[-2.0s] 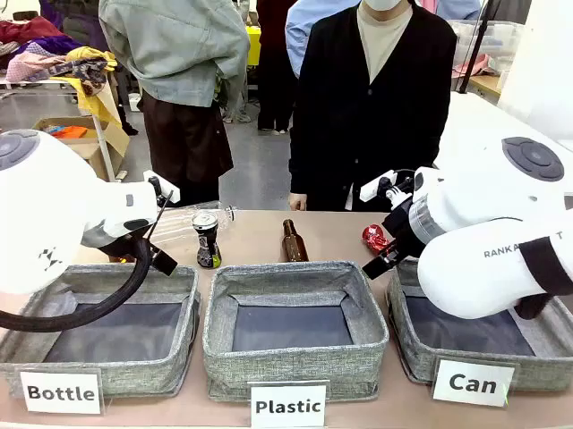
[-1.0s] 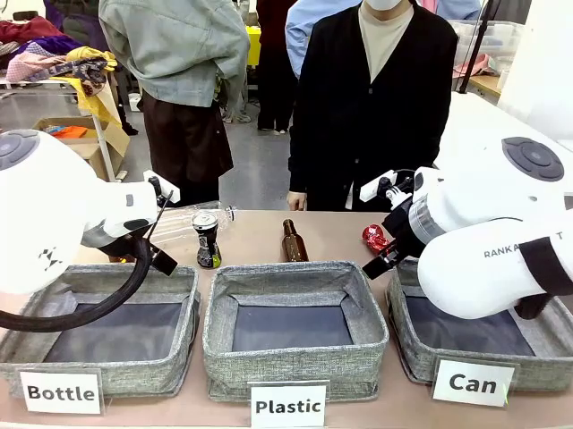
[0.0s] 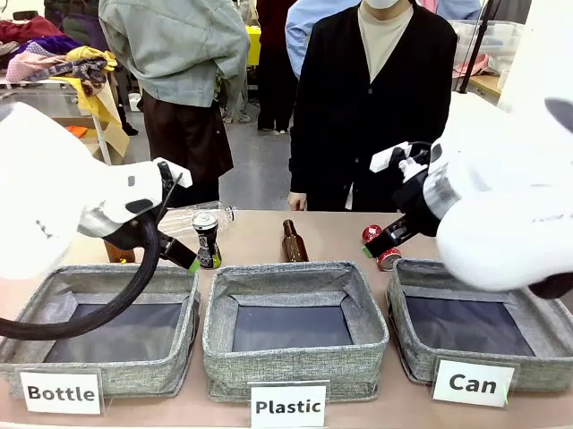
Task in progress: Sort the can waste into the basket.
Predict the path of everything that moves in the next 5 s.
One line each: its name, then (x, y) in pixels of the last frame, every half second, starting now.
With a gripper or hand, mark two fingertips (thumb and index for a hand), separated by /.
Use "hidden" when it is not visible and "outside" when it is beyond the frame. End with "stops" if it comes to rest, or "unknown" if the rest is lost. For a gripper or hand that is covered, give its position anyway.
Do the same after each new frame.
small plastic bottle with pink label: hidden (453, 243) (453, 243) (453, 243) (453, 243) (453, 243) (454, 241) (440, 227) (393, 222) (312, 298) (324, 313)
hand on the right: outside outside outside outside outside (429, 194)/(432, 200) (434, 218)/(454, 226) (433, 204)/(451, 211) (399, 193)/(407, 200) (319, 253)/(322, 265) outside
robot's left gripper: (194, 268)/(163, 250) (143, 242)/(119, 232) outside outside outside stops
robot's right gripper: (400, 233)/(368, 251) (434, 225)/(411, 217) (531, 225)/(526, 192) outside outside outside (509, 213)/(470, 196) (571, 223)/(526, 206) outside outside (540, 241)/(500, 228)

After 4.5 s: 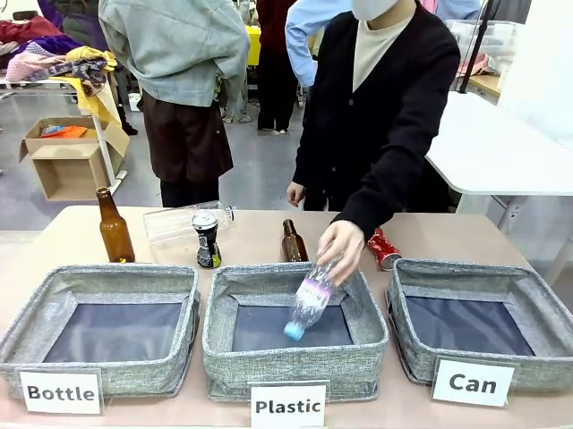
small plastic bottle with pink label: (312, 298) (324, 313) (335, 327) (330, 327) stops
crushed red can: (381, 247) (381, 247) (381, 247) (381, 247) (381, 247) (381, 247) (381, 247) (381, 247) (389, 247) (409, 222) (454, 213)
dark brown glass bottle: (295, 246) (295, 246) (295, 246) (295, 246) (295, 246) (295, 246) (295, 246) (295, 246) (297, 239) (261, 194) (172, 233)
hand on the left: (297, 201)/(294, 206) (295, 206)/(290, 210) (293, 211)/(286, 214) (293, 210)/(286, 214) (293, 210)/(287, 213) (295, 209)/(288, 213) (299, 193)/(293, 197) (304, 230)/(291, 232) (304, 226)/(285, 231) (266, 178)/(247, 183) (191, 213)/(168, 214)
robot's right gripper: outside (540, 241)/(500, 228) (562, 228)/(520, 213) (509, 216)/(465, 211) (454, 211)/(410, 215) (445, 212)/(404, 217) (410, 231)/(376, 236) (394, 249)/(371, 253) (389, 252)/(381, 253) (402, 238)/(397, 239) (440, 217)/(440, 217)

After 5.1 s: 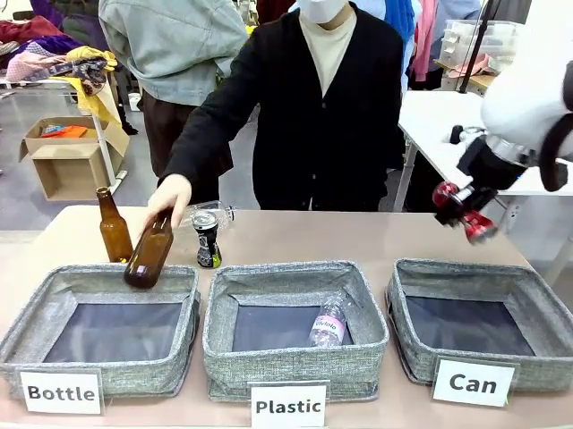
crushed red can: (464, 212) (482, 238) (500, 265) (485, 300) (466, 331) stops
dark brown glass bottle: (151, 246) (152, 281) (153, 316) (150, 324) stops
large clear plastic bottle: (187, 223) (187, 223) (187, 223) (187, 223) (187, 223) (187, 223) (187, 223) (187, 223) (209, 198) (237, 167) (259, 184)
hand on the left: (175, 225)/(150, 225) (175, 213)/(159, 217) (175, 200)/(167, 209) (216, 204)/(210, 210) (257, 210)/(252, 214) outside (245, 211)/(236, 211) (225, 194)/(204, 197) (242, 176)/(217, 182) (269, 160)/(242, 168) (289, 167)/(263, 180)
robot's left gripper: outside outside outside outside outside (21, 213)/(24, 263) (31, 212)/(32, 260) (29, 213)/(30, 261) (29, 213)/(30, 261) (70, 193)/(64, 237) (157, 182)/(134, 217)
robot's right gripper: (447, 228)/(447, 228) (481, 281)/(481, 281) (477, 278)/(491, 295) (476, 273)/(495, 297) (469, 268)/(481, 286) (476, 249)/(492, 229) (471, 221)/(491, 179) (473, 230)/(492, 191) stops

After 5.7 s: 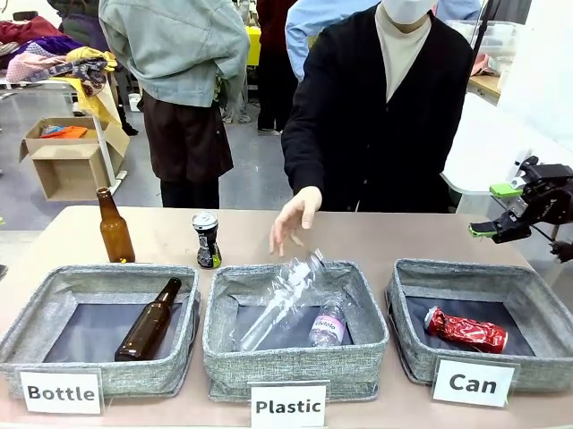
large clear plastic bottle: (278, 307) (280, 314) (281, 319) stops
amber glass bottle: (115, 229) (115, 229) (115, 229) (115, 229) (115, 229) (115, 229) (115, 229) (115, 217) (115, 203) (113, 219) (110, 281)
hand on the left: (306, 226)/(281, 254) (300, 217)/(286, 231) (293, 210)/(286, 214) (286, 211)/(279, 215) (286, 213)/(279, 216) (279, 208)/(271, 209) (209, 192)/(195, 197) (162, 181)/(146, 186) (126, 170)/(109, 177) (116, 191)/(99, 200) (146, 256)/(131, 273)
robot's left gripper: outside/(6, 272) (113, 229)/(98, 262) (151, 226)/(127, 255) (79, 187)/(70, 219) (167, 208)/(144, 203) (190, 239)/(162, 225) (196, 252)/(175, 234) (138, 239)/(130, 222) outside outside outside

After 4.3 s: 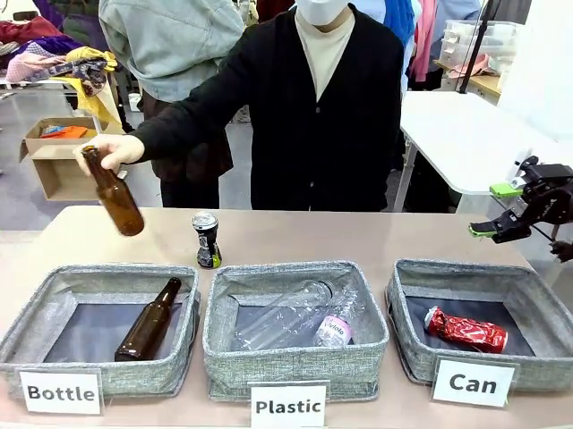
amber glass bottle: (115, 194) (112, 256) (110, 306) stops
hand on the left: (104, 164)/(86, 171) (134, 230)/(118, 244) (159, 267)/(145, 285) (181, 207)/(168, 214) (264, 211)/(255, 211) (276, 212)/(268, 214) (287, 213)/(280, 216) (289, 214)/(281, 217) (295, 215)/(288, 218) outside outside
robot's left gripper: outside outside outside outside (28, 184)/(40, 178) (130, 231)/(132, 214) (168, 236)/(171, 217) (170, 235)/(173, 216) (182, 242)/(188, 221) (194, 248)/(201, 226) (208, 248)/(213, 228)

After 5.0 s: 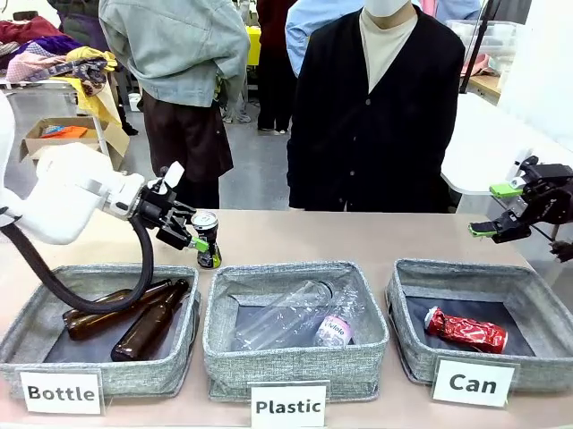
small plastic bottle with pink label: (336, 326) (336, 326) (336, 326) (336, 326) (336, 326) (336, 326) (336, 326) (336, 326) (344, 327) (355, 330) (354, 332)
large clear plastic bottle: (281, 319) (281, 319) (281, 319) (281, 319) (281, 319) (281, 319) (281, 319) (281, 319) (290, 327) (301, 341) (299, 342)
crushed black can: (207, 240) (209, 240) (210, 240) (209, 236) (180, 186) (132, 224) (149, 227) (258, 246) (409, 296) (474, 293) (492, 276)
gray fabric basket labeled Plastic: (295, 329) (295, 329) (295, 329) (295, 329) (295, 329) (295, 329) (295, 329) (295, 329) (305, 335) (319, 344) (319, 343)
robot's left gripper: (208, 248)/(213, 228) (220, 249)/(224, 234) (223, 248)/(226, 239) (223, 242)/(225, 234) (194, 196)/(199, 185) (142, 240)/(150, 227) (157, 235)/(164, 221) (281, 265)/(288, 245) (423, 336)/(429, 317) (492, 317)/(497, 299) (500, 304)/(505, 286)
robot's right gripper: (473, 230)/(492, 191) (473, 230)/(492, 191) (473, 230)/(492, 191) (473, 230)/(492, 191) (473, 230)/(492, 191) (473, 230)/(492, 191) (473, 230)/(492, 191) (531, 221)/(538, 178) outside outside outside

